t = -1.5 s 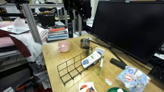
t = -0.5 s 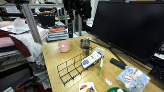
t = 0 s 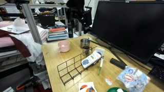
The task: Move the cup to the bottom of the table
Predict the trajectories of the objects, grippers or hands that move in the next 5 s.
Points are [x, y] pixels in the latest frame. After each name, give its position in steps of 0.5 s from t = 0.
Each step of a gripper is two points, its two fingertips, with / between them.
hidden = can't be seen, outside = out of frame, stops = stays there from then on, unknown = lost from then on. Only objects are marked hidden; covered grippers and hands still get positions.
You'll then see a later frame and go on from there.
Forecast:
black robot gripper: [73, 28]/[85, 33] [74, 28]/[86, 33] [74, 28]/[86, 33] [76, 29]/[87, 32] [79, 29]/[89, 32] [82, 30]/[91, 32] [85, 31]/[92, 34] [87, 33]/[93, 37] [88, 36]/[91, 41] [88, 38]/[91, 42] [89, 40]/[92, 45]

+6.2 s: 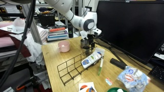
small steel pitcher cup: [87, 51] [86, 51] [85, 50] [85, 50] [82, 49] [79, 52] [78, 53] [73, 53] [67, 54] [64, 56] [64, 56]
black robot gripper: [90, 45]/[93, 50] [91, 48]/[92, 49] [90, 49]/[91, 50] [90, 48]/[91, 49] [88, 49]/[89, 50] [85, 52]/[86, 53] [84, 53]/[84, 54] [79, 53]/[80, 55] [72, 54]/[73, 55] [69, 56]/[70, 57] [69, 58]/[70, 59]

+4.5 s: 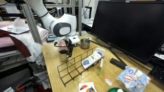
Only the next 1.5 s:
black robot gripper: [69, 56]/[70, 57] [69, 58]/[70, 59] [71, 56]/[68, 59] [72, 54]/[67, 60]

